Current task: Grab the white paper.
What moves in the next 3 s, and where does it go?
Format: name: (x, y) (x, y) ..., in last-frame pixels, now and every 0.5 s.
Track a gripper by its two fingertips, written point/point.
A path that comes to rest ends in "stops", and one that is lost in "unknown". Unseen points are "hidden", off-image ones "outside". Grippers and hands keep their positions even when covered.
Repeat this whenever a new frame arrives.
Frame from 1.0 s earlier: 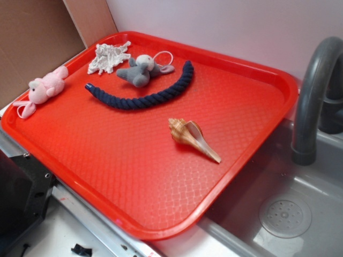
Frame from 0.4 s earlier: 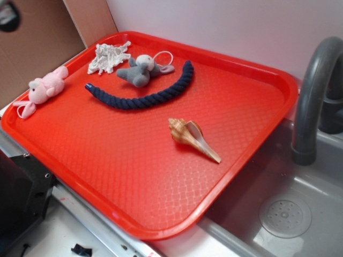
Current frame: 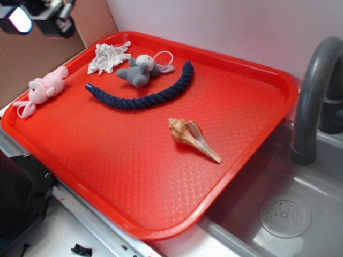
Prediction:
crumpled white paper: (109, 57) (109, 57) (109, 57) (109, 57) (111, 57) (113, 54) (108, 37)
robot's right gripper: (28, 27)/(62, 28) (75, 46)/(106, 40) (96, 59)/(125, 54) (100, 63)/(129, 60) (109, 64)/(129, 63) (115, 65)/(124, 65) (104, 33)/(114, 33)

